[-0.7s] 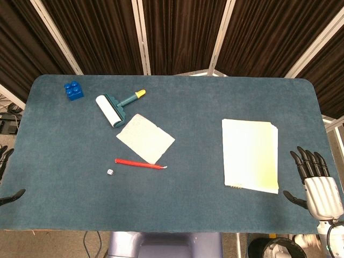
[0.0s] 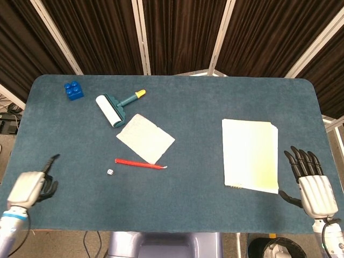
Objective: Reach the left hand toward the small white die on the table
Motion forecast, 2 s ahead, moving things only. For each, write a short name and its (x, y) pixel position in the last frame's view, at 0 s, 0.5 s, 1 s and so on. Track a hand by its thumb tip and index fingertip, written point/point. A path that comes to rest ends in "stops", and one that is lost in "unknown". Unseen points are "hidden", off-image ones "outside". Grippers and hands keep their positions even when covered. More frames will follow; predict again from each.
left robot hand: (56, 182)/(59, 155) (88, 191)/(95, 169) (101, 193)/(109, 172) (99, 193)/(106, 172) (93, 193)/(100, 171)

